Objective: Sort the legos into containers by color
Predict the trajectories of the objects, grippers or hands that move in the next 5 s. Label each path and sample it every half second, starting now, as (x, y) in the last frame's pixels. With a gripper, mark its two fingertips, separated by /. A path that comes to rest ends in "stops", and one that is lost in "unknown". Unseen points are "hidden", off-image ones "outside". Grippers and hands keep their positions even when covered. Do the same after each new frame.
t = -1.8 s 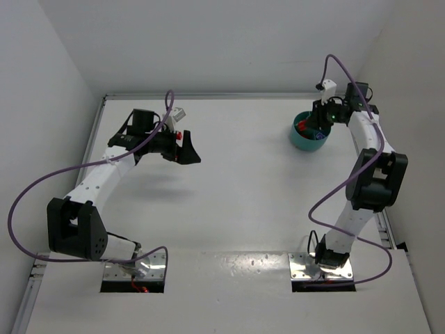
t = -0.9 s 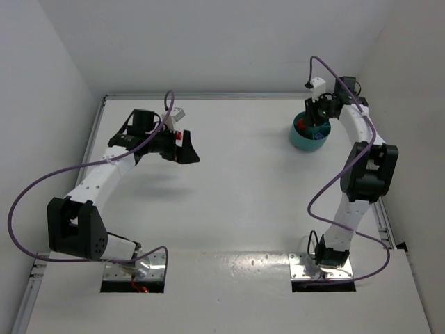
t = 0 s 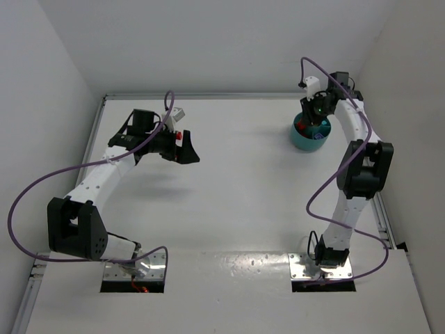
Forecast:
small red lego brick: (179, 136) (179, 136) (179, 136) (179, 136) hidden hidden hidden hidden (180, 136) (193, 144) (203, 150)
robot's left gripper: (183, 153)/(199, 159) (183, 153)/(199, 159) (184, 153)/(199, 159) (184, 155)/(200, 160) (171, 142)/(190, 151) (163, 139)/(181, 148) (168, 137)/(183, 143) (174, 136)/(184, 139) (176, 135)/(183, 137) (194, 136)/(199, 137) (207, 149)/(207, 146)
robot's right gripper: (302, 123)/(306, 121) (298, 121)/(302, 119) (299, 124)/(302, 122) (292, 128)/(302, 123) (287, 102)/(299, 96) (282, 111)/(295, 106) (281, 115)/(297, 109) (282, 115)/(297, 110) (282, 115)/(297, 110) (269, 148)/(279, 141) (239, 163)/(246, 148)

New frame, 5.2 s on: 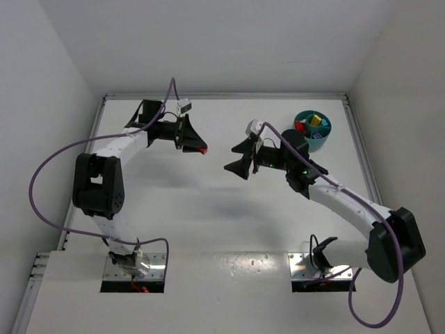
small red lego brick: (203, 150) (201, 152) (200, 151) (200, 150) (209, 150) (250, 141) hidden (308, 135) (311, 129) stops
robot's left gripper: (207, 149)/(207, 145) (204, 152)/(205, 147) (204, 151)/(205, 146) (206, 150)/(206, 146) (209, 152)/(210, 148) (193, 144)/(198, 138) (172, 126)/(189, 127) (171, 127)/(189, 129) stops
robot's right gripper: (224, 165)/(231, 149) (207, 162)/(214, 147) (204, 161)/(212, 147) (199, 155)/(206, 143) (201, 152)/(204, 146) (234, 156)/(238, 150) (291, 136)/(296, 133) (306, 133)/(311, 131) (309, 126)/(314, 124) (309, 127)/(314, 126) (307, 130)/(313, 128)

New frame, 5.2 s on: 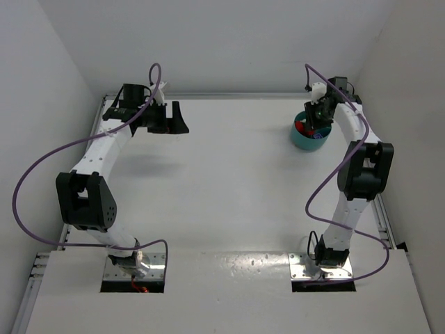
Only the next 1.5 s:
robot's right gripper: (307, 130)/(313, 128) (303, 129)/(316, 125) (309, 113)/(332, 103) unknown

